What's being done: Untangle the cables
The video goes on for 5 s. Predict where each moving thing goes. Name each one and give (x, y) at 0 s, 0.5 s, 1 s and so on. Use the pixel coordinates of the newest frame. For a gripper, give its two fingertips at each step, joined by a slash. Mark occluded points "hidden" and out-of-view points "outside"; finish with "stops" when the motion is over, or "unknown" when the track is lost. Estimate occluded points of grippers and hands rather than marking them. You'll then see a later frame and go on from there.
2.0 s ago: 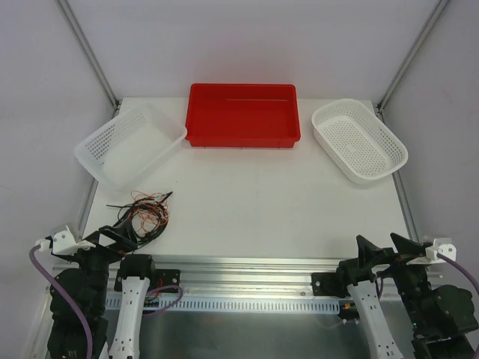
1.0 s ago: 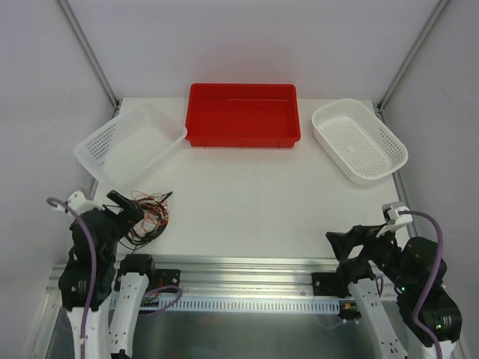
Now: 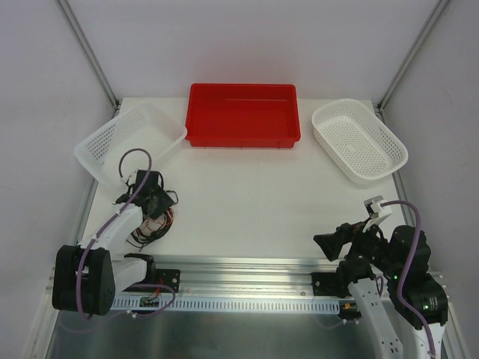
black cable bundle: (150, 217) (214, 206) (235, 220) (239, 218) (239, 216) (239, 216) (241, 215) (248, 210) (235, 201) (228, 202) (221, 202)
thin white wire: (157, 213) (230, 204) (253, 212) (253, 212) (252, 211) (253, 210) (261, 207) (281, 198) (299, 194) (321, 192) (338, 190)
thin orange wire: (156, 216) (223, 209) (245, 222) (245, 221) (244, 220) (244, 220) (248, 219) (254, 215) (243, 206) (236, 206) (230, 206)
thin orange wire: (156, 218) (222, 212) (242, 224) (242, 224) (242, 223) (242, 223) (245, 222) (252, 218) (240, 209) (233, 209) (227, 209)
robot's left gripper: (163, 211)/(170, 204) (227, 210)/(229, 210) (244, 229)/(251, 234) (235, 223)/(251, 230) (229, 228)/(245, 232) (230, 229)/(246, 232) (230, 228)/(246, 231) (236, 223)/(252, 225) (218, 211)/(233, 208) (205, 208)/(221, 205) (200, 200)/(223, 197)
robot's right gripper: (315, 236)/(337, 228) (315, 235)/(337, 227) (304, 232)/(323, 230) (284, 234)/(300, 230) (264, 227)/(272, 222) (262, 221)/(262, 221) (282, 195)/(282, 195) (315, 180)/(315, 180) (333, 186)/(333, 186) (388, 174)/(388, 174) (339, 174)/(339, 174)

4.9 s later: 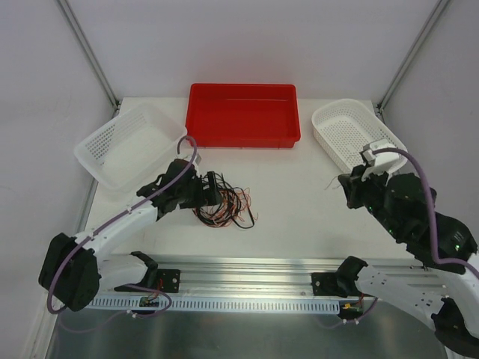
black cable bundle: (222, 202) (220, 202) (220, 202) (220, 202) (220, 202) (220, 202) (220, 202) (220, 202) (221, 202) (225, 203) (231, 203)
thin white wire: (341, 191) (323, 182) (261, 102) (271, 123) (265, 126) stops
thin orange wire: (230, 206) (229, 206) (229, 206) (229, 206) (229, 206) (229, 206) (229, 206) (229, 205) (235, 202) (255, 190) (274, 181)
thin orange wire: (227, 209) (226, 209) (226, 209) (226, 209) (226, 209) (226, 209) (226, 209) (226, 209) (227, 209) (231, 210) (237, 212)
robot's left gripper: (200, 202)/(222, 199) (180, 172)/(207, 176) (165, 186)/(193, 191) (166, 185)/(193, 191) (168, 187)/(195, 193) (178, 194)/(203, 200) (184, 201)/(208, 207) (188, 204)/(211, 210) stops
robot's right gripper: (341, 175)/(341, 175) (312, 141)/(312, 141) (295, 75)/(295, 75) (260, 87)/(260, 87) (253, 115)/(271, 111) (248, 165)/(266, 160) (252, 212)/(264, 211) (253, 217)/(254, 217) (275, 181)/(275, 181) (317, 142)/(317, 142) (374, 107)/(374, 107)

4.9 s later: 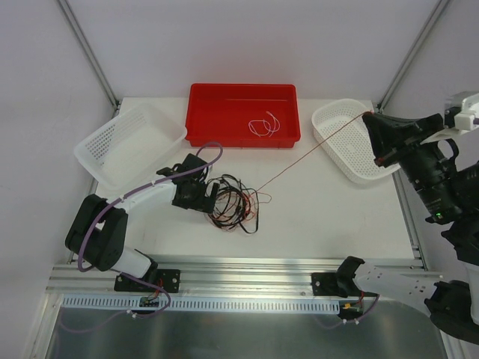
black cable bundle: (231, 203) (235, 208) (240, 212) stops
thin orange wire: (275, 178) (267, 200) (259, 223) (259, 225) (258, 226) (256, 224) (251, 219) (259, 212) (274, 203) (288, 199) (293, 218)
thin orange wire: (237, 211) (239, 218) (242, 224) stops
robot's right gripper: (367, 112)/(367, 112) (324, 149)/(326, 148) (292, 212)/(306, 208) (242, 235)/(250, 224) (242, 237)/(246, 226) (246, 233)/(246, 233) (244, 206)/(244, 206) (277, 164)/(277, 164) (345, 86)/(345, 86) (336, 138)/(336, 138) (314, 196)/(332, 196)

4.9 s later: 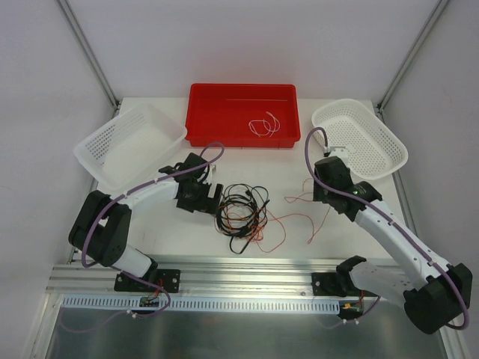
black cable bundle: (241, 214) (241, 214) (241, 214) (241, 214) (241, 213) (243, 208) (244, 205) (228, 204) (223, 204) stops
thin orange wire: (292, 217) (297, 226) (299, 230) (300, 230) (302, 229) (308, 217) (305, 196) (292, 201) stops
thin orange wire: (245, 224) (245, 224) (245, 224) (245, 224) (245, 224) (248, 219) (249, 211) (238, 209) stops
robot's left gripper: (194, 210)/(217, 215) (193, 203)/(216, 209) (211, 211)/(235, 219) (213, 216)/(238, 220) (212, 219)/(237, 222) (204, 213)/(229, 213) (198, 210)/(223, 209) (178, 211)/(203, 207) (171, 210)/(197, 205) (183, 206)/(208, 203) (195, 207)/(220, 206)
robot's right gripper: (320, 192)/(334, 192) (283, 209)/(301, 205) (278, 220)/(294, 215) (273, 224)/(287, 218) (282, 218)/(283, 218) (306, 199)/(306, 199) (334, 163)/(334, 163) (329, 173)/(329, 173) (286, 222)/(297, 217) (276, 201)/(287, 195) (275, 198)/(276, 197)

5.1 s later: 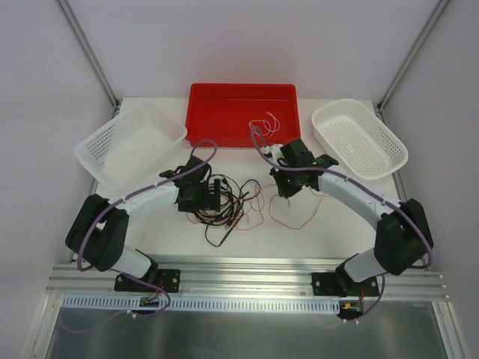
thin orange wire: (295, 203) (315, 166) (308, 189) (314, 203) (313, 203) (312, 200) (326, 148) (360, 115) (360, 141) (359, 149) (359, 149)
robot's left gripper: (194, 210)/(219, 210) (192, 210)/(216, 208) (190, 200)/(215, 199) (177, 177)/(204, 183) (170, 184)/(197, 190) (171, 184)/(197, 191) (170, 185)/(197, 192) (171, 185)/(197, 192) (173, 190)/(199, 197) stops
robot's right gripper: (280, 194)/(280, 194) (333, 141)/(333, 141) (325, 182)/(325, 182) (324, 201)/(339, 206) (318, 202)/(335, 212) (329, 208)/(329, 208) (348, 149)/(348, 149) (389, 115)/(389, 115) (370, 130)/(386, 143) (350, 126)/(373, 140) (273, 181)/(296, 184)

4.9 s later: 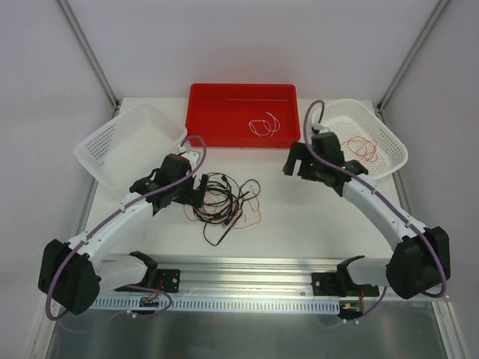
thin orange wire: (237, 209) (237, 209) (252, 189) (272, 175) (296, 182) (279, 198) (283, 198) (284, 197) (280, 192) (284, 201) (284, 204)
robot's right gripper: (285, 168)/(309, 173) (248, 200)/(266, 198) (268, 181)/(268, 181) (320, 114)/(320, 114) (334, 119)/(334, 119) (306, 195)/(319, 194) (261, 216)/(278, 205) (242, 218)/(246, 215) (265, 181)/(265, 181) (295, 198)/(296, 198) (283, 204)/(308, 198)

